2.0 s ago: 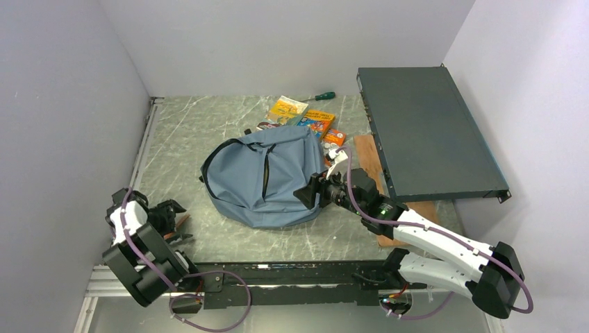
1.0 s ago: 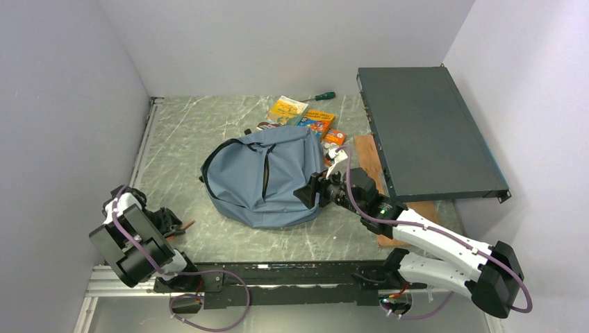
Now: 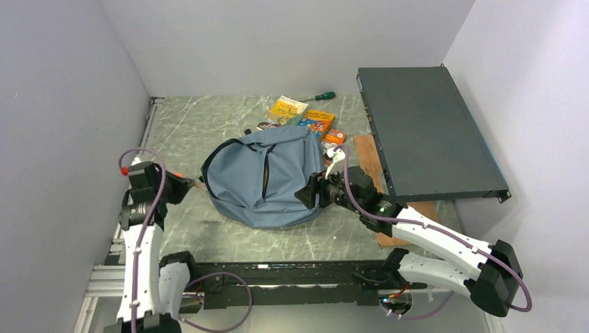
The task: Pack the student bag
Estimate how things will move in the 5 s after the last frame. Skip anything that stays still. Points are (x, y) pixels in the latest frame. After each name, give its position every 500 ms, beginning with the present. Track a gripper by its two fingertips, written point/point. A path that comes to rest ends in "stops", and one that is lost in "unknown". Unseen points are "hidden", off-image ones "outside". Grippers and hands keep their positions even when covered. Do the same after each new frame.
orange pencil: (189, 180) (258, 183) (265, 187) (272, 191) (278, 191) (282, 185) (284, 180) (283, 180) (280, 180) (273, 177) (261, 174)
robot's left gripper: (192, 182)/(192, 182) (260, 184)/(260, 184) (276, 195)/(276, 195) (280, 198)/(280, 198) (277, 195)/(277, 196) (248, 187)/(266, 196) (262, 183)/(273, 191) (274, 193)/(275, 194) (267, 193)/(273, 198) (265, 195)/(265, 195) (244, 190)/(244, 190)
robot's right gripper: (296, 193)/(309, 187) (280, 175)/(293, 173) (277, 174)/(285, 174) (281, 179)/(282, 179) (280, 181)/(281, 181) (294, 168)/(295, 168) (294, 164)/(295, 165) (292, 166)/(292, 167) (289, 166)/(289, 166) (282, 166)/(286, 169) (285, 155)/(299, 155)

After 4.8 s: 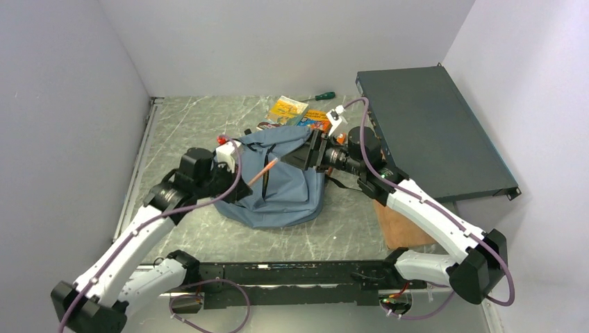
orange pencil: (263, 172) (255, 179) (251, 178) hidden hidden hidden hidden hidden hidden hidden hidden
robot's left gripper: (251, 191)/(251, 191) (241, 194)/(241, 194) (239, 197)/(239, 197) (254, 196)/(254, 196) (267, 189)/(269, 189) (265, 187)/(274, 187) (237, 174)/(257, 172) (227, 177)/(247, 172) (227, 180)/(247, 177) (226, 184)/(247, 181) (226, 185)/(246, 183)
robot's right gripper: (282, 157)/(295, 159) (288, 159)/(302, 158) (289, 160)/(303, 159) (290, 159)/(304, 158) (289, 164)/(303, 162) (285, 168)/(299, 166) (271, 167)/(286, 165) (265, 152)/(280, 156) (267, 151)/(279, 156) (269, 151)/(278, 155) (272, 146)/(275, 148)

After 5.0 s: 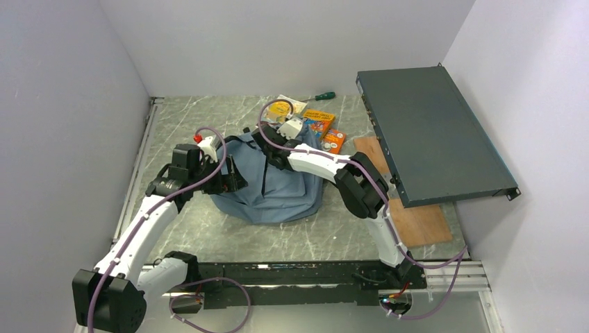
blue backpack: (265, 175) (265, 177) (265, 178) (265, 179) (263, 180) (261, 182) (260, 184) (260, 185) stops
robot's left gripper: (226, 185)/(246, 183) (233, 172)/(250, 164) (250, 153)/(261, 142) (251, 158)/(260, 147) (246, 157)/(255, 145) (229, 146)/(246, 135) (203, 173)/(226, 165) (198, 195)/(208, 183) (195, 186)/(195, 186) (200, 192)/(200, 192) (205, 192)/(205, 192)
robot's right gripper: (272, 146)/(274, 147) (269, 150)/(270, 150) (264, 147)/(265, 147) (258, 167)/(259, 167) (258, 206)/(258, 206) (259, 211)/(272, 205) (279, 209)/(296, 201) (278, 208)/(289, 203) (267, 209)/(276, 205) (239, 182)/(255, 174) (224, 168)/(234, 161)

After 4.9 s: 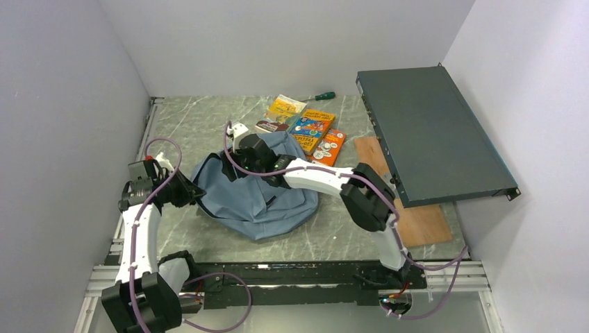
blue backpack: (256, 187) (257, 187) (257, 187) (258, 188) (259, 190) (259, 196) (258, 200) (258, 200) (258, 199) (260, 195) (260, 191)
robot's left gripper: (205, 192)/(205, 192) (207, 192)/(207, 192) (208, 192)/(208, 192) (208, 193)/(208, 193) (209, 194)/(209, 194) (177, 176)/(196, 162) (207, 151)/(223, 141) (241, 155)/(244, 154) (239, 156)/(239, 156) (232, 152)/(232, 152) (229, 144)/(229, 144)
robot's right gripper: (223, 171)/(237, 162) (226, 163)/(233, 159) (223, 166)/(230, 161) (225, 166)/(229, 164) (231, 166)/(231, 166) (229, 170)/(229, 170) (229, 171)/(229, 170) (228, 171)/(228, 171) (216, 182)/(216, 182) (214, 193)/(214, 193) (207, 226)/(207, 226)

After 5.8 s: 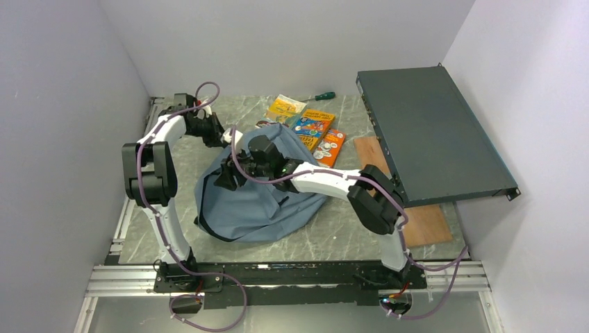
robot's right gripper: (214, 184)/(220, 175) (229, 200)/(234, 185) (225, 191)/(228, 174) (223, 186)/(225, 174) (220, 185)/(221, 177) (220, 183)/(220, 179) (222, 186)/(222, 185) (210, 185)/(210, 184) (211, 183)/(213, 182) stops

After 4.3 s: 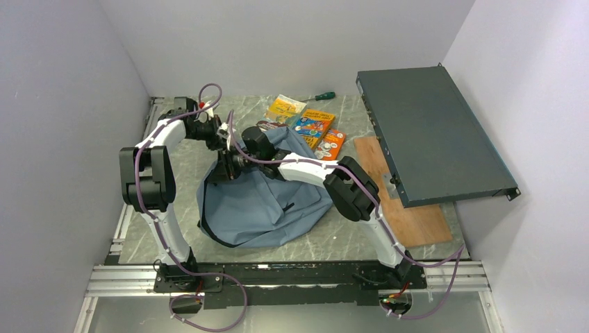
blue backpack: (262, 190) (262, 190) (262, 190) (262, 190) (260, 188) (257, 179) (255, 177) (257, 178) (258, 181) stops
robot's left gripper: (239, 146)/(239, 146) (239, 147)/(239, 147) (239, 147)/(239, 147) (238, 147)/(238, 147) (234, 146)/(234, 146) (225, 137)/(225, 137) (209, 157)/(225, 146) (202, 202)/(215, 190) (212, 202)/(213, 201) (213, 204)/(213, 204) (213, 207)/(213, 207)
robot's right gripper: (208, 181)/(211, 178) (208, 181)/(210, 179) (209, 183)/(212, 180) (212, 184)/(213, 183) (213, 195)/(214, 195) (212, 228)/(212, 228) (224, 214)/(224, 214) (226, 216)/(226, 216) (233, 226)/(234, 226) (252, 233)/(252, 232) (272, 226)/(273, 226)

